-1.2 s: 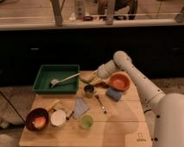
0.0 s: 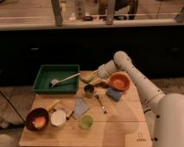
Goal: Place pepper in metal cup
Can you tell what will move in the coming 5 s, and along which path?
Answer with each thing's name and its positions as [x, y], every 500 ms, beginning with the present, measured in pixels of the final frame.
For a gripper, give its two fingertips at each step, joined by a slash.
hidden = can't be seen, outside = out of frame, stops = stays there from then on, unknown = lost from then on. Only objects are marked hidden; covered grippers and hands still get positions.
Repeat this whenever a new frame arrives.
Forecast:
green chili pepper: [85, 82] [85, 83] [84, 85] [83, 84] [83, 86] [85, 87] stops
robot's right gripper: [90, 83]/[89, 81] [89, 84]/[88, 82] [89, 86]/[88, 84] [89, 91]/[86, 80] [90, 93]/[84, 77] stops

